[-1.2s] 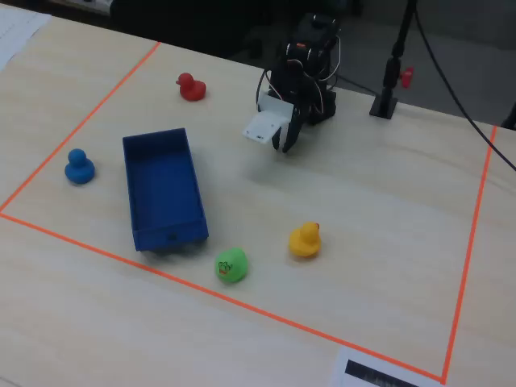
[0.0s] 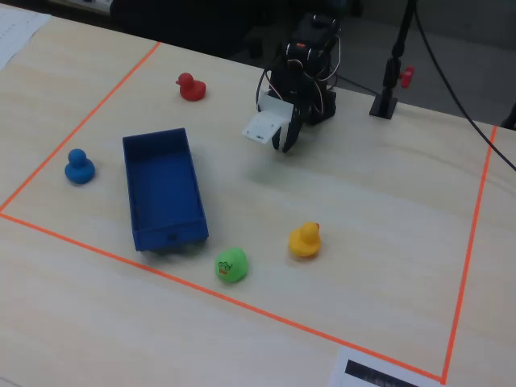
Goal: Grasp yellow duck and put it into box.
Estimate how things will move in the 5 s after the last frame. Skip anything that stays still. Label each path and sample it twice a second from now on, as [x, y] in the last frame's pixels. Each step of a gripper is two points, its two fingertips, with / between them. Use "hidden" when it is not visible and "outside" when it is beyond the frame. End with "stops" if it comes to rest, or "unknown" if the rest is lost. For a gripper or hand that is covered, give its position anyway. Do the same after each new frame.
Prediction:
gripper: [279, 152]/[281, 153] [279, 152]/[281, 153] [279, 152]/[281, 153] [279, 152]/[281, 153] [279, 151]/[279, 151] [282, 141]/[307, 147] [295, 174]/[331, 191] [301, 198]/[338, 216] [307, 215]/[346, 232] [296, 227]/[335, 244] [291, 239]/[299, 243]

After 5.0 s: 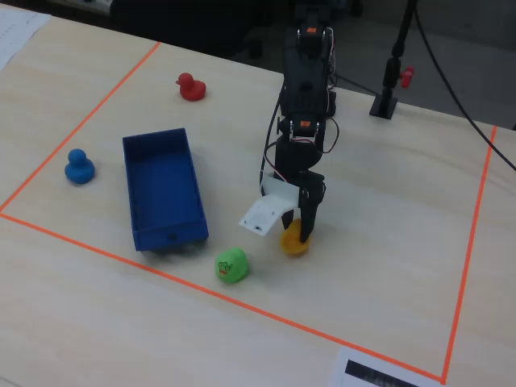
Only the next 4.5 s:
yellow rubber duck: [295, 237] [248, 204] [172, 147] [179, 171] [172, 190] [175, 204] [179, 210] [178, 210] stops
gripper: [291, 239]/[299, 243] [246, 194]/[250, 196] [170, 148]/[172, 151] [184, 177]/[187, 179] [164, 187]/[166, 190] [157, 187]/[170, 201] [241, 157]/[241, 157] [277, 155]/[277, 155] [284, 156]/[284, 156] [284, 152]/[284, 152]

